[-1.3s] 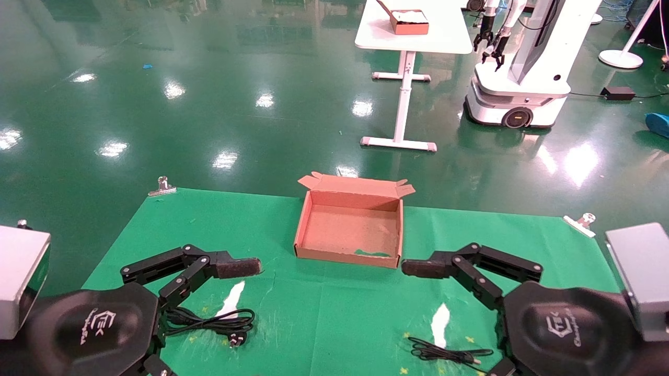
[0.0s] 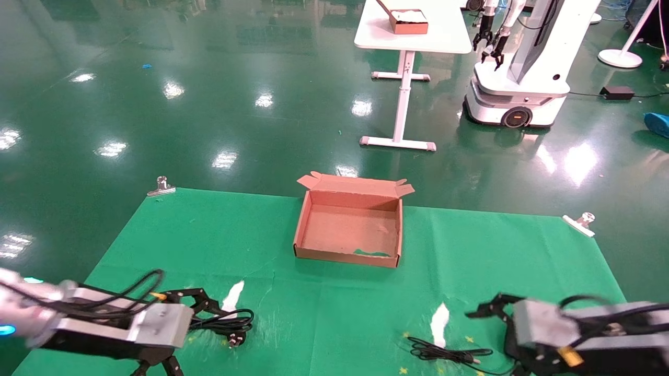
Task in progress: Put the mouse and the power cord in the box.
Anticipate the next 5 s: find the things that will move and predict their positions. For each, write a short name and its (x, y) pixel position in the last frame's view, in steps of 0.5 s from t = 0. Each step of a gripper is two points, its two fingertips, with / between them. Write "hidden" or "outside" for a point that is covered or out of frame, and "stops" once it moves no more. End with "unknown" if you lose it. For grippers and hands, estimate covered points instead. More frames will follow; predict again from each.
black bundled power cord: (208, 324) (208, 324) (208, 324) (208, 324) (208, 324) (213, 289) (218, 246) (216, 205) (214, 164) (231, 146) (277, 165)
black wired mouse: (491, 353) (491, 353) (491, 353) (491, 353) (491, 353) (501, 330) (497, 299) (424, 257) (352, 215) (313, 197) (324, 214)
robot's left gripper: (220, 364)/(232, 312) (200, 345)/(213, 302) (190, 346)/(206, 305) (193, 343)/(206, 307) (199, 335)/(206, 315) (202, 325)/(205, 318) (227, 209)/(227, 204) (252, 90)/(250, 84) (223, 141)/(221, 135) (207, 153)/(205, 147) (229, 170)/(229, 165)
robot's right gripper: (466, 371)/(464, 316) (474, 368)/(466, 322) (468, 367)/(460, 322) (466, 363)/(459, 324) (461, 354)/(458, 333) (460, 342)/(459, 335) (463, 243)/(463, 239) (373, 169)/(374, 165) (336, 134)/(337, 131) (341, 191)/(343, 188) (349, 196)/(351, 192)

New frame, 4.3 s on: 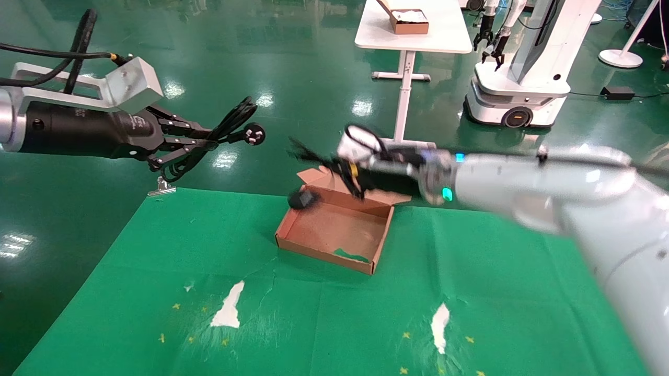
black bundled power cord: (212, 139) (258, 158) (304, 176) (350, 195) (352, 179) (341, 221) (333, 220) stops
black wired mouse: (308, 190) (319, 207) (331, 224) (342, 241) stops
robot's left gripper: (211, 149)/(210, 143) (212, 164)/(211, 158) (273, 175)/(273, 170) (332, 195)/(333, 190) (340, 174)/(341, 168) (342, 199)/(342, 188) (344, 238)/(337, 209) (329, 267)/(314, 220) (289, 315)/(278, 246) outside/(248, 285) outside/(250, 283)
robot's right gripper: (336, 167)/(337, 163) (343, 205)/(345, 201) (378, 155)/(382, 147) (444, 91)/(454, 59) (484, 97)/(498, 39) (466, 121)/(481, 60) (433, 173)/(448, 114) (415, 229)/(428, 166) (408, 300)/(417, 226) (408, 367)/(413, 274) (408, 364)/(413, 272)

